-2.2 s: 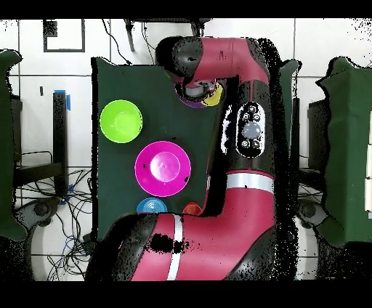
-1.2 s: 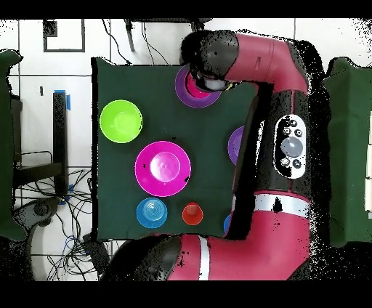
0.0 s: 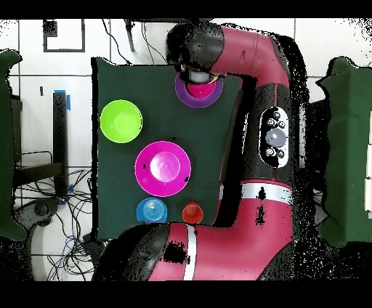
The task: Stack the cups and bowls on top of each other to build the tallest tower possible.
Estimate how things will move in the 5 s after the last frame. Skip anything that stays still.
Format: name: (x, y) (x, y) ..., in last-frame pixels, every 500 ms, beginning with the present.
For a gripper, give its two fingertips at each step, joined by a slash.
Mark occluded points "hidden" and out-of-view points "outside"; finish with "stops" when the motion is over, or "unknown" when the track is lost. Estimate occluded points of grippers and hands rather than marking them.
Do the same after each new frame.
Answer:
yellow cup: (208, 71) (206, 73) (203, 76) (201, 81) (203, 86) (204, 88) (204, 88) (202, 91) (199, 95) (199, 90) (198, 87)
gripper: (196, 68)/(196, 68) (195, 71)/(195, 71) (192, 73)/(192, 73) (188, 78)/(188, 78) (190, 85)/(190, 85) (194, 88)/(194, 88) (195, 84)/(195, 84) (193, 86)/(193, 86) (188, 93)/(188, 93) (189, 88)/(189, 88) (191, 85)/(191, 85)

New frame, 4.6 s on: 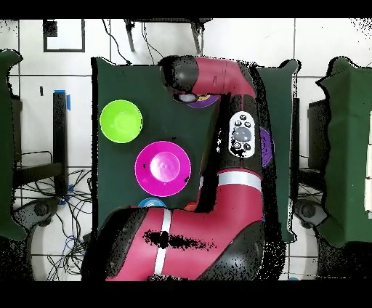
gripper: (190, 88)/(190, 88) (191, 84)/(191, 84) (189, 79)/(195, 79) (186, 79)/(198, 78) (187, 78)/(198, 77) (187, 81)/(199, 80) (187, 85)/(199, 85) (187, 79)/(200, 79) (187, 74)/(200, 74) (186, 74)/(199, 74) (182, 80)/(195, 80)

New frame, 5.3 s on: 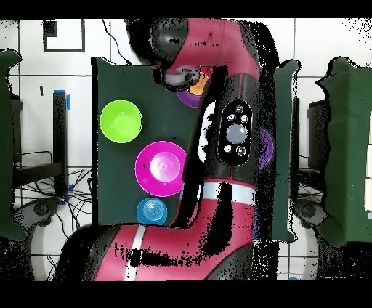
gripper: (175, 86)/(188, 86) (149, 89)/(163, 87) (140, 94)/(153, 92) (146, 99)/(157, 97) (149, 107)/(160, 105) (149, 107)/(160, 105) (145, 102)/(156, 101) (144, 89)/(155, 87) (166, 97)/(178, 96) (212, 120)/(225, 121) (237, 143)/(250, 145)

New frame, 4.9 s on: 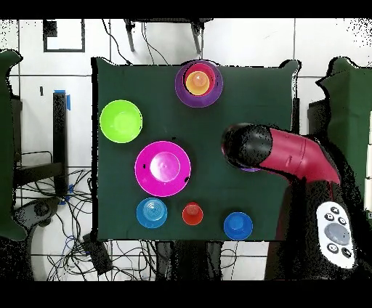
gripper: (236, 139)/(248, 141) (222, 157)/(234, 156) (205, 180)/(217, 178) (210, 196)/(221, 193) (211, 200)/(221, 196) (209, 206)/(219, 202) (208, 209)/(218, 205) (216, 207)/(226, 203) (223, 207)/(234, 203) (228, 209)/(239, 206) (221, 214)/(231, 211)

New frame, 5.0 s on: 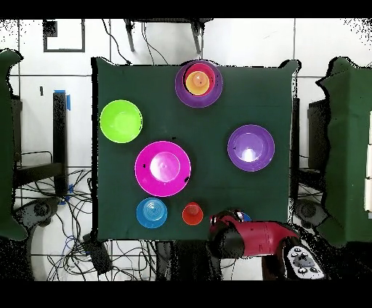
dark blue cup: (238, 226) (239, 226) (238, 226) (235, 227) (235, 227) (236, 212) (235, 184) (234, 159) hidden hidden hidden
gripper: (221, 214)/(231, 211) (215, 224)/(225, 221) (212, 229)/(222, 227) (219, 230)/(219, 230) (219, 230)/(219, 230) (221, 216)/(221, 216) (219, 190)/(219, 190) (219, 163)/(219, 163) (218, 135)/(218, 135) (205, 89)/(205, 89) (188, 64)/(188, 64)

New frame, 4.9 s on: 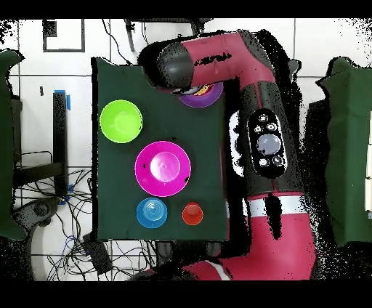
gripper: (193, 70)/(193, 70) (179, 57)/(179, 57) (179, 59)/(179, 59) (187, 68)/(187, 68) (193, 81)/(193, 81) (196, 81)/(196, 81) (188, 83)/(188, 83) (191, 90)/(191, 90) (193, 98)/(193, 98) (190, 100)/(190, 100) (187, 97)/(187, 97)

